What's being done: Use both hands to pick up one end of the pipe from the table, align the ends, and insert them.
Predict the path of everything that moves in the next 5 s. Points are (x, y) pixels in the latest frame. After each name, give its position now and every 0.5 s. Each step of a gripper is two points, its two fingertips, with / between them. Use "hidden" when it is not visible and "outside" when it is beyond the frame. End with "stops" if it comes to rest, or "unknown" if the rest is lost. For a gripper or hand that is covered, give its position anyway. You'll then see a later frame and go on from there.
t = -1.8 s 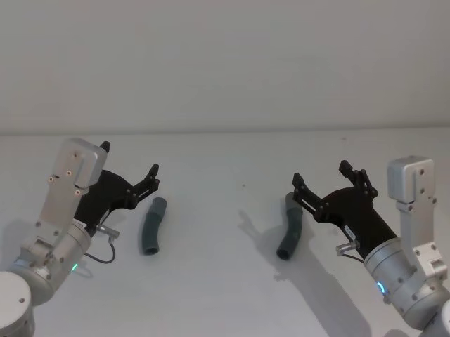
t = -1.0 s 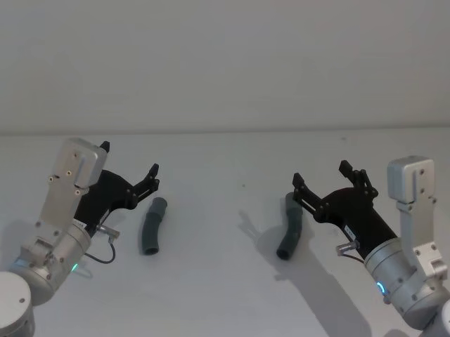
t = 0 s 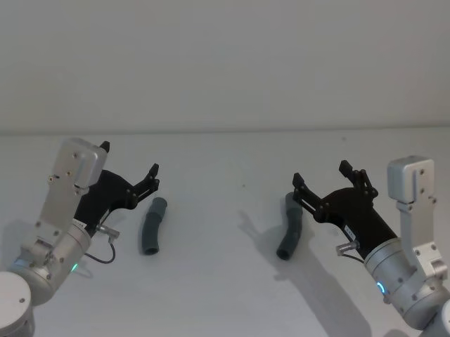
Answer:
robot's left gripper: (109, 144)/(155, 167) (109, 144)/(155, 167) (107, 141)/(153, 163) (101, 141)/(148, 160) (117, 156)/(158, 173) (128, 164)/(166, 182) (137, 172)/(176, 188) (132, 190)/(171, 206) (131, 198)/(170, 215) (138, 200)/(176, 218) (144, 205)/(181, 223)

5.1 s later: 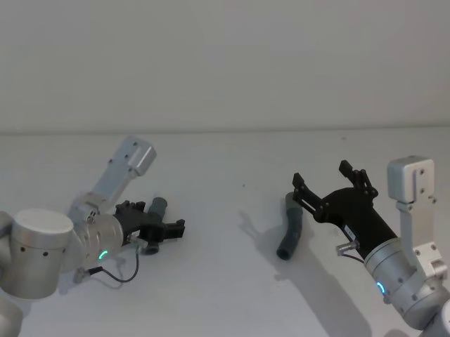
robot's left gripper: (144, 205)/(181, 224) (151, 208)/(179, 223) (154, 210)/(176, 221) (156, 211)/(174, 221) (157, 212)/(172, 220) stops
robot's right gripper: (296, 176)/(341, 163) (296, 176)/(341, 163) (296, 176)/(341, 163) (296, 176)/(341, 163) (296, 176)/(341, 163) (296, 176)/(341, 163) (296, 176)/(341, 163) (296, 176)/(341, 163) (295, 178)/(340, 165) (287, 185)/(329, 172) (274, 202)/(314, 188)

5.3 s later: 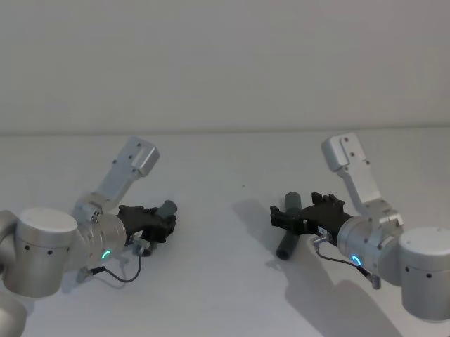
dark green pipe with white connector: (155, 225) (155, 225) (155, 225) (155, 225) (155, 225) (155, 225) (158, 220) (165, 205) (171, 194) (175, 193) (172, 191)
dark green curved pipe: (292, 226) (292, 226) (292, 226) (294, 226) (297, 226) (300, 225) (300, 225) (300, 225) (300, 225) (299, 223) (299, 212)
robot's left gripper: (158, 213)/(171, 219) (158, 213)/(171, 219) (158, 213)/(171, 219) (158, 213)/(171, 219) (158, 213)/(171, 219) (158, 213)/(171, 219) (161, 211)/(173, 218) (173, 191)/(184, 200) (184, 180)/(193, 191) (190, 186)/(195, 199) (186, 184)/(190, 198)
robot's right gripper: (273, 210)/(312, 195) (275, 214)/(314, 199) (275, 219)/(314, 205) (277, 219)/(309, 208) (286, 217)/(300, 212) (288, 216)/(299, 213) (288, 216)/(299, 213) (288, 216)/(299, 213) (288, 216)/(299, 213) (287, 215)/(298, 211) (286, 202)/(296, 196)

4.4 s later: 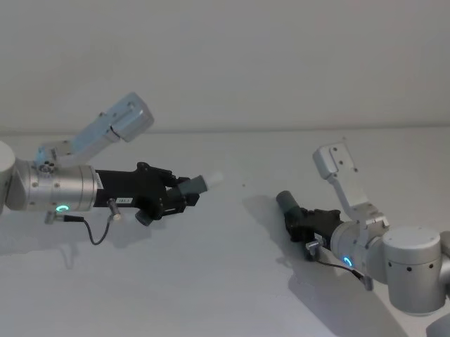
dark green pipe with white connector: (175, 194) (172, 191) (169, 189) (168, 186) (168, 186) (168, 188) (169, 192) stops
dark green curved pipe: (300, 225) (299, 214) (298, 203) (292, 197) (285, 183) (283, 168) (285, 168) (281, 173) (273, 177) (265, 180) (261, 180)
robot's left gripper: (189, 184)/(196, 197) (187, 187)/(191, 201) (185, 178)/(189, 192) (184, 175)/(189, 189) (184, 174)/(189, 189) (185, 177)/(190, 192) (188, 182)/(191, 198) stops
robot's right gripper: (288, 216)/(298, 212) (286, 206)/(296, 200) (287, 197)/(296, 188) (280, 198)/(286, 186) (275, 184)/(277, 170) (271, 171)/(271, 158) (274, 172)/(273, 159) (273, 179)/(270, 166) (260, 183)/(258, 170) (255, 187)/(253, 173) (252, 188)/(249, 174)

